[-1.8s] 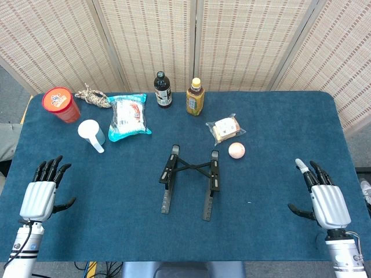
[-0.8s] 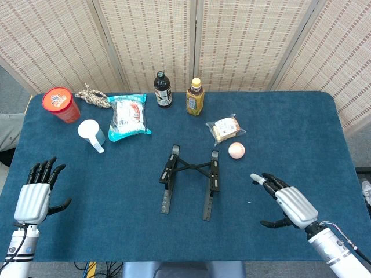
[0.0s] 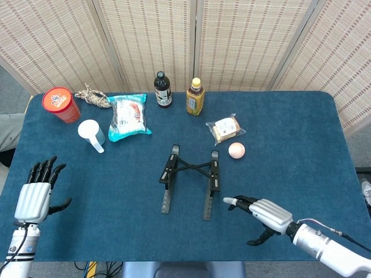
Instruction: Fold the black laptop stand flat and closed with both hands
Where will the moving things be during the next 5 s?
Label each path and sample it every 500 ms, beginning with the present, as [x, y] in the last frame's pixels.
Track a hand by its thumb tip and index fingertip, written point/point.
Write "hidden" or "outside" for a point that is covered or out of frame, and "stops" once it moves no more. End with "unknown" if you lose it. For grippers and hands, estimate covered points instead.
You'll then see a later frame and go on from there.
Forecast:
black folding laptop stand: [191, 180] [191, 180] [191, 177] [192, 170] [193, 166] stops
left robot hand: [71, 198]/[66, 165] [70, 199]/[63, 165] [67, 200]/[60, 167] [65, 202]/[58, 169] [64, 203]/[57, 169] [66, 202]/[59, 169] [67, 202]/[60, 169] stops
right robot hand: [246, 243]/[224, 199] [230, 237]/[206, 197] [210, 212]/[191, 170] [203, 188]/[190, 147] [200, 173]/[191, 131] [206, 181]/[196, 139] [215, 196]/[204, 155] [219, 197]/[210, 158] [222, 194]/[216, 156] [223, 191]/[219, 154] [221, 188]/[216, 153]

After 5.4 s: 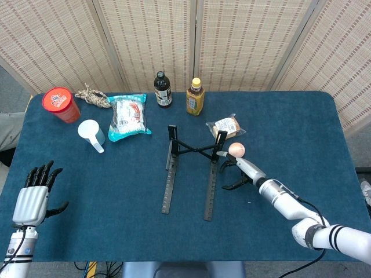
left robot hand: [68, 202]/[62, 169] [68, 203]/[62, 169] [67, 204]/[61, 170] [65, 205]/[59, 171] [63, 207]/[56, 173] [60, 208]/[53, 174] [59, 209]/[52, 175] [61, 208]/[53, 175] [63, 208]/[56, 174] stops
right robot hand: [222, 187]/[217, 153] [216, 199]/[207, 159] [196, 197]/[182, 156] [171, 192]/[155, 150] [161, 185]/[150, 146] [158, 179]/[151, 143] [159, 177]/[153, 141] [167, 178]/[159, 136] [190, 171]/[180, 121] [210, 162]/[207, 114] [213, 178]/[207, 130]

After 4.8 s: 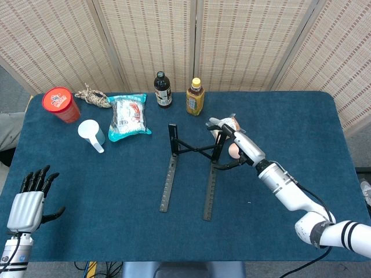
black folding laptop stand: [193, 166] [190, 178] [190, 180] [190, 181] [190, 181] [190, 181] [189, 181] [188, 180] [188, 180] [182, 181] [176, 182]
left robot hand: [65, 207]/[59, 173] [63, 206]/[57, 172] [72, 195]/[73, 162] [88, 180]/[95, 148] [100, 174]/[109, 143] [98, 178]/[105, 148] [97, 180]/[103, 150] [98, 181]/[104, 150] [98, 182]/[103, 151] [102, 181]/[108, 150] [112, 182]/[117, 150]
right robot hand: [213, 166]/[210, 119] [213, 195]/[202, 145] [222, 194]/[207, 146] [227, 191]/[206, 151] [225, 182]/[199, 153] [218, 176]/[195, 149] [212, 174]/[191, 149] [212, 173]/[189, 149] [214, 175]/[193, 150] [205, 174]/[183, 150] [200, 174]/[178, 150]

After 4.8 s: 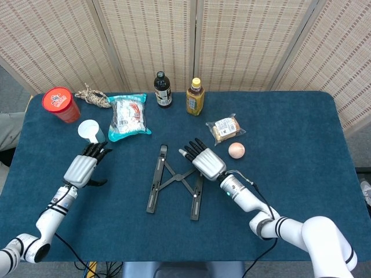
black folding laptop stand: [177, 181] [174, 182] [169, 183] [166, 184] [166, 184] [166, 184] [167, 184] [166, 184] [164, 184] [162, 184] [161, 184]
left robot hand: [107, 180]/[112, 149] [118, 184]/[123, 151] [128, 186]/[132, 152] [132, 188]/[135, 154] [134, 191]/[137, 158] [136, 194]/[139, 161] [139, 195]/[142, 162] [140, 196]/[144, 162] [141, 196]/[147, 162] [144, 197]/[151, 163] [144, 197]/[150, 162]
right robot hand: [201, 174]/[179, 150] [198, 174]/[176, 151] [194, 175]/[172, 151] [191, 175]/[169, 151] [193, 176]/[171, 151] [194, 177]/[172, 153] [193, 178]/[171, 155] [190, 179]/[168, 155] [185, 179]/[163, 154] [180, 180]/[155, 154] [177, 181]/[151, 156]

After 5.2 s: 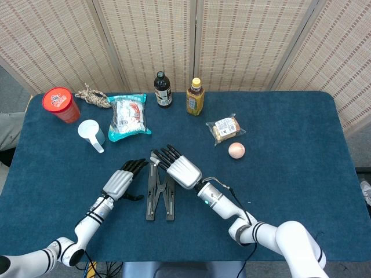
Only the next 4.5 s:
left robot hand: [143, 196]/[148, 162] [125, 191]/[126, 156] [115, 188]/[114, 153] [114, 188]/[112, 153] [113, 188]/[110, 153] [113, 187]/[110, 152] [114, 187]/[111, 153] [114, 187]/[111, 152] [108, 182]/[106, 147] [88, 179]/[84, 143]
right robot hand: [177, 182]/[151, 158] [181, 193]/[149, 174] [179, 199]/[146, 187] [175, 199]/[144, 193] [174, 198]/[143, 193] [173, 197]/[141, 193] [170, 196]/[143, 192] [170, 196]/[138, 189] [180, 188]/[150, 167] [237, 169]/[225, 133]

